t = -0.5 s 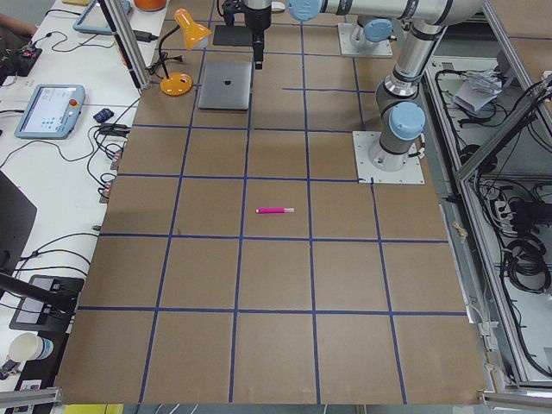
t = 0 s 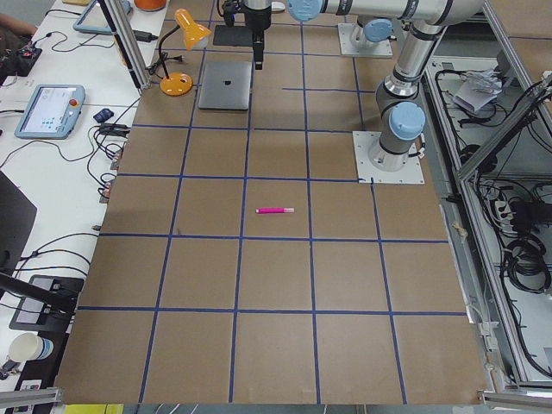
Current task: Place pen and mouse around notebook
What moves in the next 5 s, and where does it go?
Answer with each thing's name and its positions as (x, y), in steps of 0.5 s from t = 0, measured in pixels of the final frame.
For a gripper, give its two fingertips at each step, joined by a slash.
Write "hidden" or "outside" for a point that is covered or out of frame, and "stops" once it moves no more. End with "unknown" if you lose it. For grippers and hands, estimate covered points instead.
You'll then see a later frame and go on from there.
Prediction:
pink pen: (275, 210) (275, 210) (275, 210) (275, 210) (275, 210) (275, 208) (275, 196) (276, 157) (277, 117) (280, 96) (276, 88)
white computer mouse: (274, 7) (274, 7) (274, 7) (274, 7) (274, 7) (274, 7) (274, 7) (274, 7) (274, 7) (271, 4) (258, 3)
right gripper: (259, 69)/(259, 62) (263, 121)/(263, 112) (267, 173)/(267, 162) (272, 202)/(271, 189) (276, 221)/(275, 208) (275, 215)/(275, 206) (276, 200)/(275, 195) (278, 159)/(276, 155) (280, 119)/(277, 116) (282, 96)/(277, 95) (279, 88)/(274, 88)
left gripper: outside outside outside outside outside outside outside outside (276, 10)/(276, 3) (273, 8)/(273, 2) (260, 8)/(260, 1)

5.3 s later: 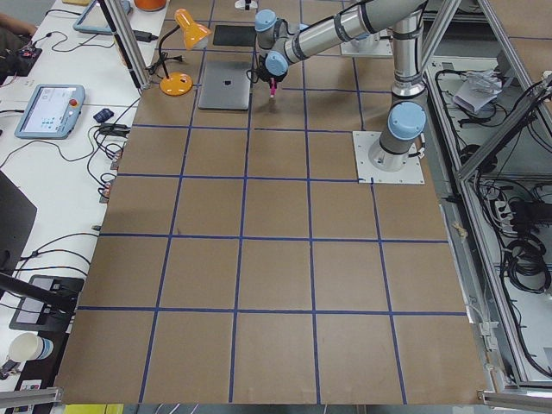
white computer mouse: (246, 4) (240, 17) (235, 29) stops
right gripper: (275, 86)/(271, 86) (276, 87)/(271, 87) (277, 88)/(271, 87) (279, 85)/(268, 84) (280, 82)/(264, 81) (271, 85)/(259, 78) (266, 84)/(256, 75) (263, 79)/(257, 72) (252, 77)/(250, 70) (245, 76)/(245, 68) (247, 75)/(247, 67)
left gripper: (248, 9)/(248, 2) (241, 21)/(241, 14) (235, 33)/(235, 25) (235, 26)/(235, 18) (236, 16)/(236, 9) outside outside outside outside outside outside

